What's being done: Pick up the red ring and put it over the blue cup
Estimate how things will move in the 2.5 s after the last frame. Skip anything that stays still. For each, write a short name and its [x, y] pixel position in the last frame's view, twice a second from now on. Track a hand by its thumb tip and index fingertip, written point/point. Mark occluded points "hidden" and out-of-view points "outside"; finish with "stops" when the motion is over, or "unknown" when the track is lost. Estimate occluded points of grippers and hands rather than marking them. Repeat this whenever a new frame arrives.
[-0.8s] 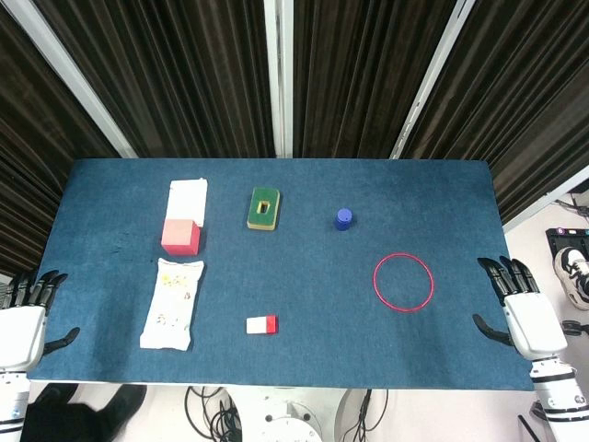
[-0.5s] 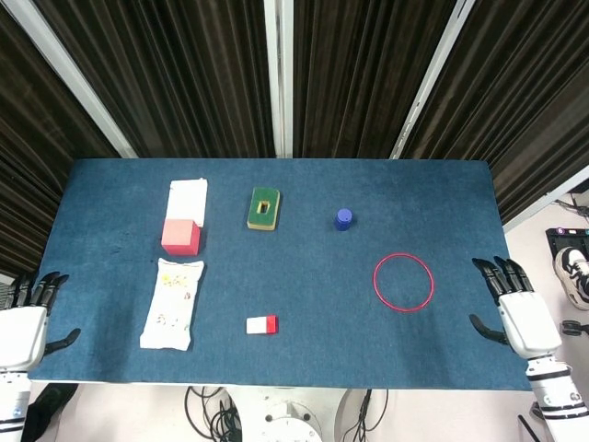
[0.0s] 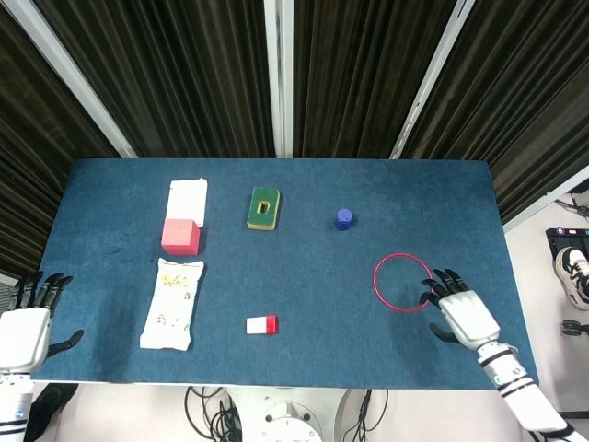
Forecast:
red ring: [403, 282] [403, 282] [402, 284] [405, 276] [392, 249] [368, 222]
right robot hand: [431, 324]/[421, 301] [414, 317]/[408, 304] [410, 313]/[408, 308] [412, 305]/[410, 299] [402, 279]/[400, 272] [381, 251]/[378, 245]

